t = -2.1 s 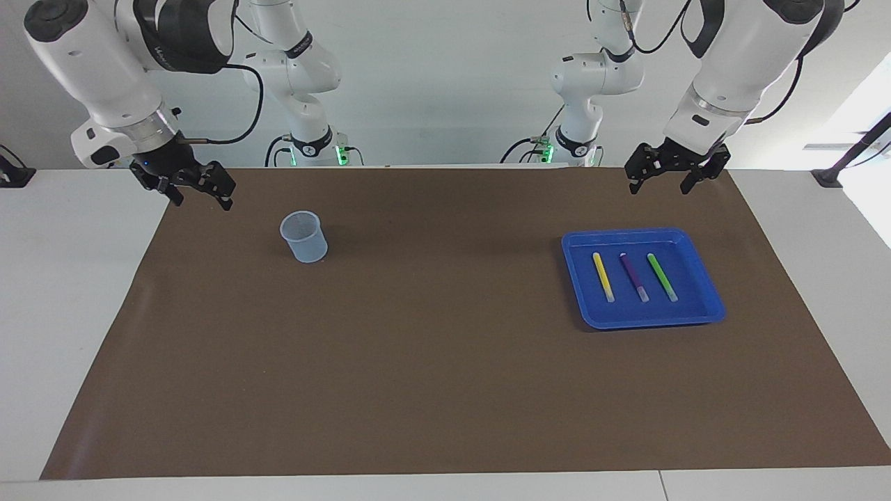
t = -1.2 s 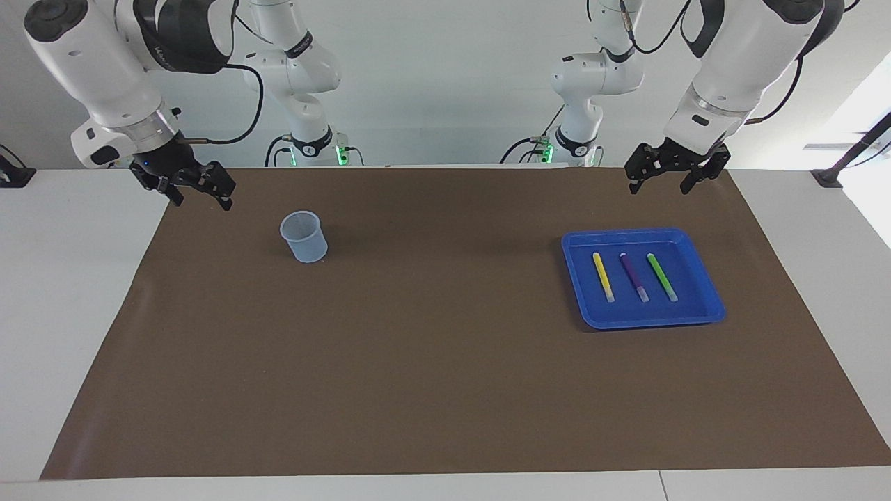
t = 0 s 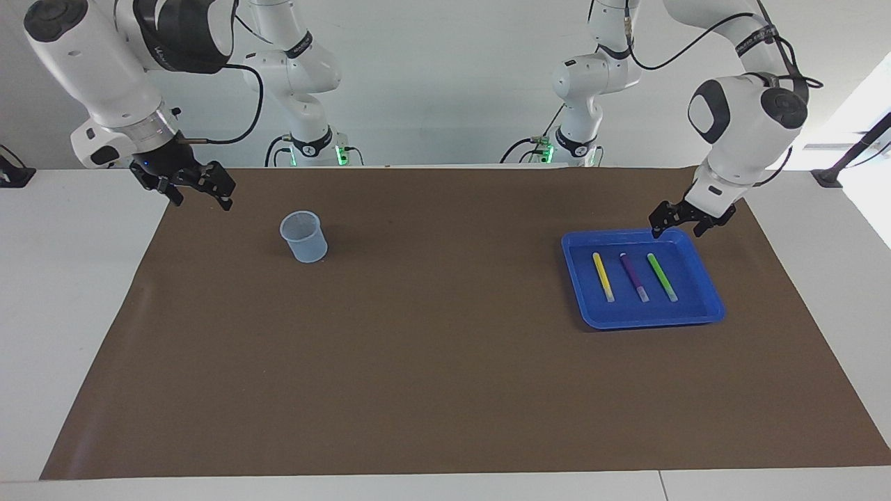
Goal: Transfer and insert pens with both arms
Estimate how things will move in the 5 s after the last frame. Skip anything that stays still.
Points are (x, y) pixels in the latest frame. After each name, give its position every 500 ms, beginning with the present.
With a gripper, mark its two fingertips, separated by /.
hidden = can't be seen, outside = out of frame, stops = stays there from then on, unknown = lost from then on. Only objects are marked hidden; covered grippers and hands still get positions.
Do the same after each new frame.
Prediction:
green pen: (663, 277) (663, 277) (663, 277) (663, 277) (663, 277) (663, 277) (662, 277) (666, 279) (672, 266) (645, 249) (585, 228)
robot's left gripper: (657, 234)/(696, 231) (652, 266)/(688, 266) (649, 272)/(677, 272) (651, 278)/(675, 278) (654, 281)/(672, 281) (655, 284)/(673, 284) (661, 286)/(668, 286) (665, 289)/(671, 289) (675, 276)/(682, 276) (625, 252)/(631, 249) (563, 227)/(566, 222)
robot's right gripper: (182, 202)/(227, 206) (182, 202)/(227, 206) (182, 202)/(227, 206) (182, 202)/(227, 206) (182, 202)/(227, 206) (182, 202)/(227, 206) (182, 202)/(227, 206) (182, 202)/(227, 206) (186, 200)/(232, 204) (240, 197)/(281, 193) (311, 190)/(338, 187)

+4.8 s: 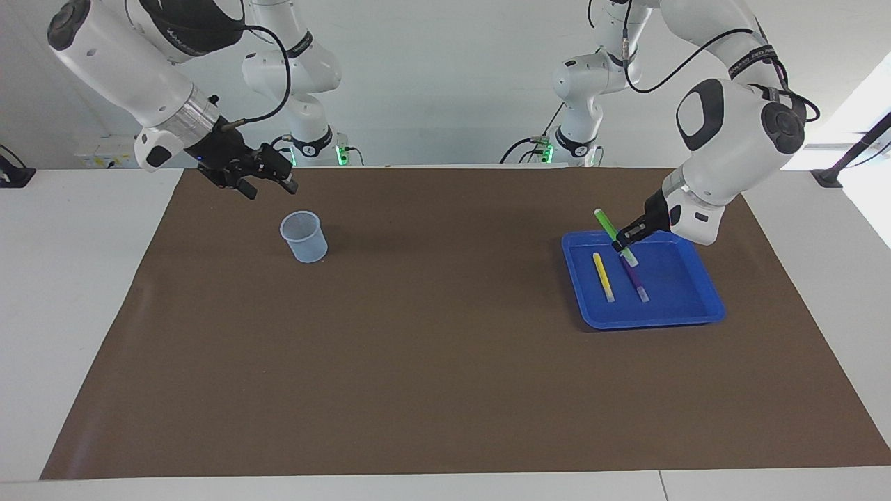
green pen: (617, 238) (534, 213) (492, 208) (476, 207) (473, 207) (472, 209) (473, 209) (473, 210) (472, 212) (466, 213) (424, 211)
robot's left gripper: (592, 232)/(595, 228) (522, 222)/(523, 216) (485, 219)/(485, 212) (482, 219)/(481, 213) (478, 218)/(477, 211) (478, 218)/(477, 211) (478, 220)/(477, 213) (479, 220)/(478, 213) (478, 221)/(477, 214) (479, 227)/(476, 211) (490, 237)/(488, 204)
robot's right gripper: (283, 191)/(315, 186) (356, 184)/(380, 183) (402, 189)/(427, 186) (433, 188)/(460, 182) (443, 192)/(468, 184) (444, 204)/(464, 198) (450, 203)/(468, 197) (449, 204)/(466, 198) (455, 204)/(461, 202) (453, 205)/(459, 203) (406, 207)/(412, 206)

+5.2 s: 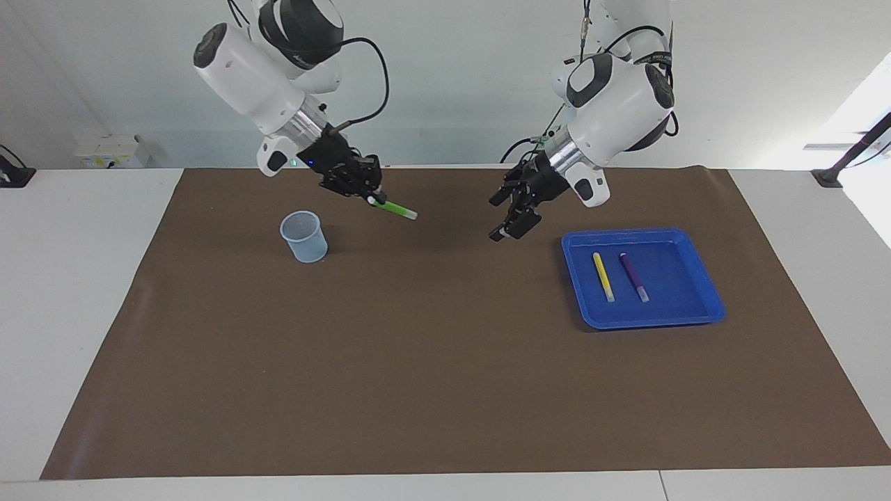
green pen: (393, 207) (297, 207) (291, 222) (298, 233) (305, 244) stops
robot's left gripper: (502, 242)/(502, 211) (517, 244)/(529, 221) (519, 243)/(539, 225) (528, 246)/(549, 230) (538, 249)/(567, 237) (607, 261)/(644, 258) (635, 279)/(673, 284) (629, 279)/(663, 285) (624, 281)/(651, 283) (627, 282)/(644, 283) (633, 282)/(639, 283)
robot's right gripper: (355, 200)/(361, 198) (277, 199)/(285, 197) (275, 214)/(283, 213) (281, 219)/(289, 218) (270, 222)/(300, 217) (300, 220)/(334, 210) (372, 200)/(397, 196) (415, 193)/(436, 192) (437, 188)/(459, 187) stops

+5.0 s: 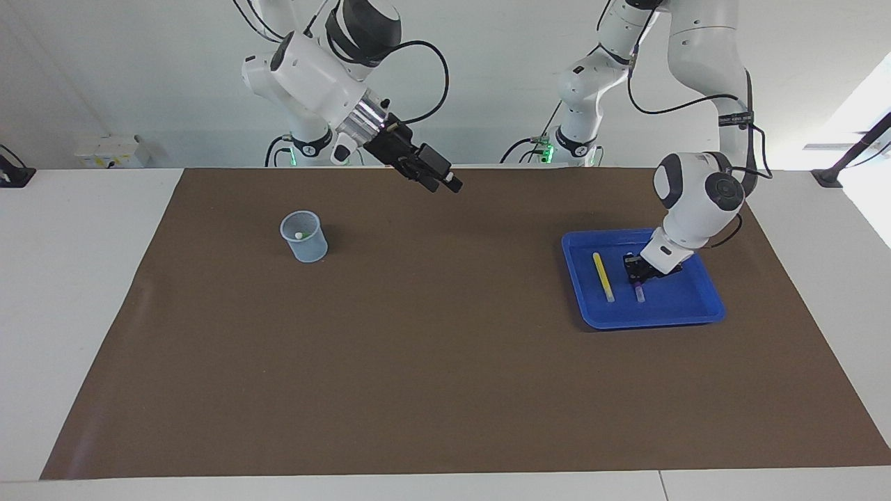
purple pen: (635, 277) (635, 275) (608, 263) (535, 241) (497, 225) (490, 217) (486, 213) (486, 213) (486, 213) (440, 211) (380, 208)
robot's left gripper: (633, 282)/(639, 283) (642, 281)/(648, 281) (612, 271)/(618, 269) (534, 249)/(536, 244) (498, 233)/(499, 226) (481, 220)/(482, 213) (479, 217)/(480, 211) (479, 217)/(479, 210) (480, 217)/(480, 210) (478, 222)/(479, 202) (499, 237)/(506, 203)
robot's right gripper: (437, 189)/(458, 188) (437, 189)/(458, 189) (437, 189)/(458, 189) (439, 195)/(460, 194) (451, 201)/(473, 197) (451, 205)/(473, 202) (456, 205)/(474, 203) (458, 205)/(474, 203) (464, 208)/(469, 207) (465, 207)/(470, 206) (424, 207)/(430, 206)

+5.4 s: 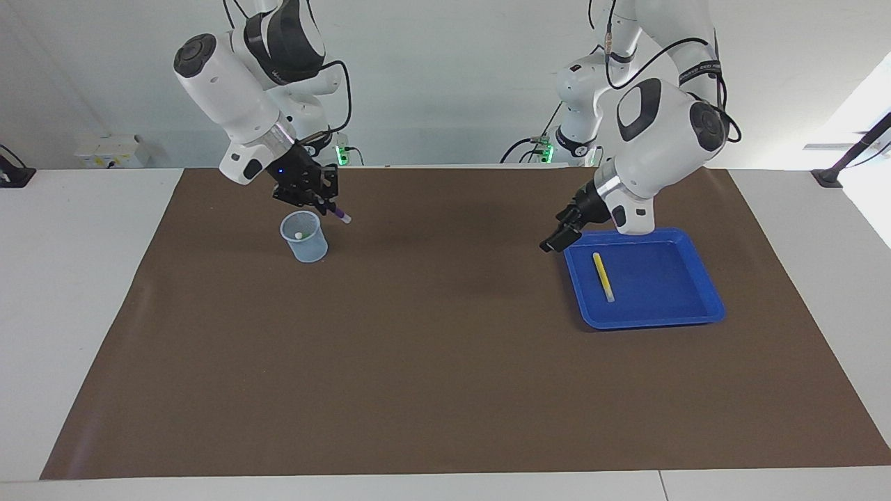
purple pen: (329, 206) (297, 216) (297, 228) (299, 238) stops
yellow pen: (603, 277) (603, 277) (603, 277) (603, 277) (603, 277) (602, 277) (603, 276) (604, 271) (581, 246) (526, 226) (477, 216)
robot's left gripper: (544, 249)/(558, 222) (587, 258)/(618, 247) (593, 268)/(630, 271) (592, 274)/(622, 277) (590, 276)/(616, 280) (593, 278)/(612, 280) (600, 280)/(607, 280) (608, 275)/(615, 275) (582, 251)/(587, 249) (514, 232)/(515, 226) (480, 223)/(480, 216)
robot's right gripper: (338, 209)/(345, 207) (292, 216)/(301, 213) (292, 221)/(300, 219) (280, 226)/(307, 218) (304, 220)/(343, 206) (368, 206)/(397, 199) (423, 194)/(442, 192) (430, 194)/(450, 193) (429, 195)/(450, 192) (434, 194)/(459, 186) (447, 188)/(473, 178)

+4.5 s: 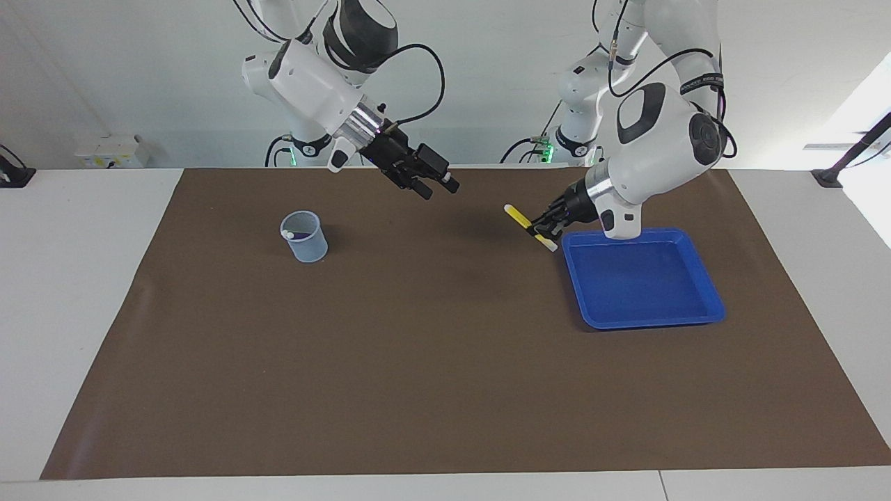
yellow pen: (530, 227) (477, 216) (476, 214) (475, 213) (475, 213) (475, 213) (475, 213) (457, 213) (391, 213) (326, 213) (295, 213)
robot's left gripper: (517, 233)/(519, 226) (481, 223)/(481, 216) (477, 220)/(477, 213) (477, 220)/(477, 213) (477, 220)/(477, 213) (477, 220)/(477, 213) (478, 220)/(478, 213) (479, 225)/(478, 202) (498, 235)/(502, 201) (543, 229)/(567, 205) (591, 211)/(629, 197)
robot's right gripper: (433, 195)/(458, 187) (447, 187)/(474, 177) (447, 200)/(467, 192) (451, 201)/(464, 196) (449, 204)/(461, 199) (449, 207)/(462, 202) (454, 207)/(459, 205) (452, 205)/(458, 203) (365, 200)/(371, 198) (288, 206)/(295, 203) (289, 215)/(296, 213)

